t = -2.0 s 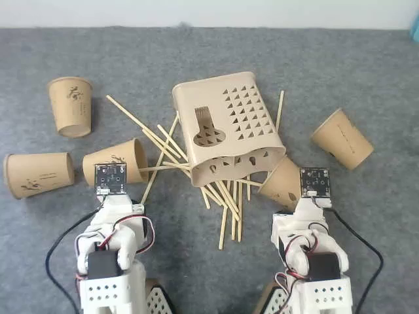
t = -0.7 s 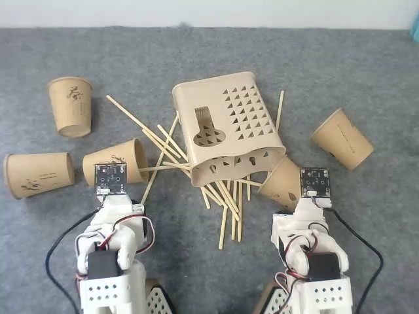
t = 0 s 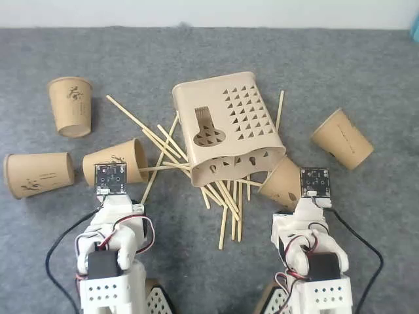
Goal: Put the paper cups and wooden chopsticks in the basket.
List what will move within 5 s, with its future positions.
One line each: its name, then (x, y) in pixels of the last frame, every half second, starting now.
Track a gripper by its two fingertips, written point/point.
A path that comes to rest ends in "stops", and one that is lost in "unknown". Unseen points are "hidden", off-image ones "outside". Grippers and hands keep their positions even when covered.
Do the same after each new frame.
beige plastic basket: (227, 128) (227, 128) (227, 128) (227, 128) (227, 128) (227, 128) (227, 128) (226, 128) (221, 123) (217, 107) (227, 98)
wooden chopstick: (196, 164) (196, 164) (196, 164) (196, 164) (196, 164) (190, 165) (183, 166) (175, 168) (171, 172) (170, 176) (170, 176)
wooden chopstick: (215, 175) (215, 175) (215, 175) (215, 175) (215, 175) (215, 175) (215, 175) (214, 175) (211, 176) (208, 183) (208, 183)
left gripper: (122, 204)/(127, 204) (126, 204)/(132, 204) (147, 200)/(153, 201) (160, 187)/(165, 189) (179, 159)/(184, 161) (181, 156)/(198, 161) (179, 159)/(211, 169) (177, 157)/(209, 165) (174, 145)/(182, 147) (162, 99)/(171, 99) (177, 81)/(184, 81)
right gripper: (292, 212)/(298, 212) (284, 215)/(290, 214) (291, 212)/(297, 212) (295, 210)/(301, 209) (299, 207)/(305, 207) stops

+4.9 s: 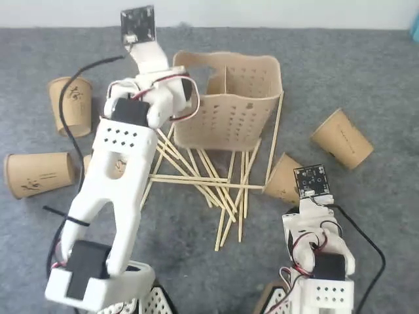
beige plastic basket: (225, 101) (233, 84) (220, 60) (207, 57) (215, 73) (209, 71) (208, 71) (208, 71) (208, 71) (213, 76) (216, 76)
left gripper: (175, 84)/(183, 84) (183, 70)/(190, 69) (169, 61)/(175, 58) (159, 62)/(166, 59) (165, 68)/(172, 67) (158, 61)/(173, 59) (163, 48)/(208, 43) (192, 49)/(233, 46) (196, 56)/(216, 56) (200, 57)/(216, 57) (190, 51)/(225, 50)

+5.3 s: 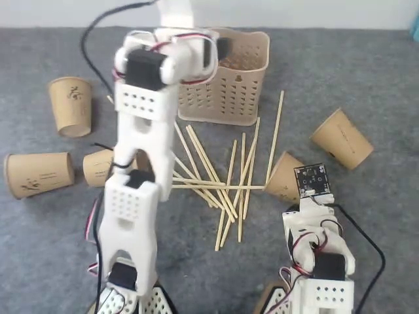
brown paper cup: (117, 164) (117, 164) (117, 164) (117, 164) (109, 162) (86, 161) (69, 155) (68, 150) (70, 146) (66, 141) (69, 137)
brown paper cup: (38, 174) (38, 174) (38, 174) (38, 174) (38, 174) (28, 165) (16, 151) (14, 145) (15, 142) (19, 141) (24, 141)
wooden chopstick: (168, 178) (168, 178) (168, 178) (168, 178) (167, 178) (156, 184) (148, 183) (146, 179) stops
left gripper: (185, 47)/(230, 46) (147, 81)/(199, 80) (130, 153)/(172, 152) (136, 169)/(158, 174) (135, 167)/(147, 170) (104, 169)/(112, 169) (72, 162)/(79, 160) (66, 144)/(79, 139) (71, 129)/(94, 121) (81, 135)/(105, 130) (88, 134)/(98, 132)

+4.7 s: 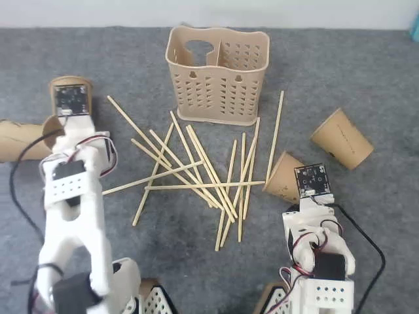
brown paper cup: (67, 140) (70, 131) (69, 105) (136, 38) (211, 27) (227, 43) (240, 57) stops
left gripper: (86, 136)/(106, 133) (89, 127)/(96, 127) (92, 99)/(98, 99) (156, 38)/(162, 39) (232, 25)/(239, 27) (242, 34)/(255, 34) (240, 37)/(263, 37) (173, 33)/(210, 31) (112, 76)/(144, 69) (111, 137)/(131, 134) (119, 158)/(131, 157)
right gripper: (300, 204)/(306, 203) (300, 204)/(306, 203) (300, 204)/(306, 203) (300, 204)/(306, 203) (300, 204)/(306, 203) (300, 204)/(306, 203) (300, 204)/(306, 203) (300, 204)/(306, 203) (300, 204)/(306, 203) (310, 197)/(316, 197) (336, 179)/(342, 180)

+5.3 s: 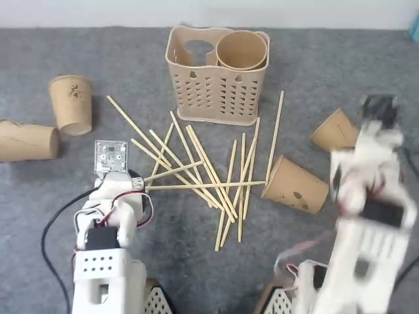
brown paper cup: (342, 139) (342, 139) (343, 141) (389, 166) hidden hidden hidden hidden hidden hidden hidden
right gripper: (351, 169)/(357, 170) (334, 113)/(340, 113) (329, 124)/(335, 125) (373, 145)/(379, 148) outside outside outside outside outside outside outside

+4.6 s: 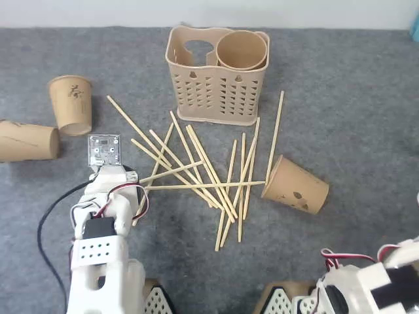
brown paper cup: hidden (415, 239) (402, 196) (357, 106) (309, 44) (280, 42) (250, 40) (239, 46) (241, 52) stops
right gripper: outside outside (410, 161)/(416, 164) (378, 104)/(386, 106) (337, 44)/(348, 46) (311, 36)/(331, 41) (286, 29)/(313, 36) (286, 58)/(309, 61) (283, 114)/(295, 113) (268, 165)/(275, 163) (294, 179)/(301, 178)

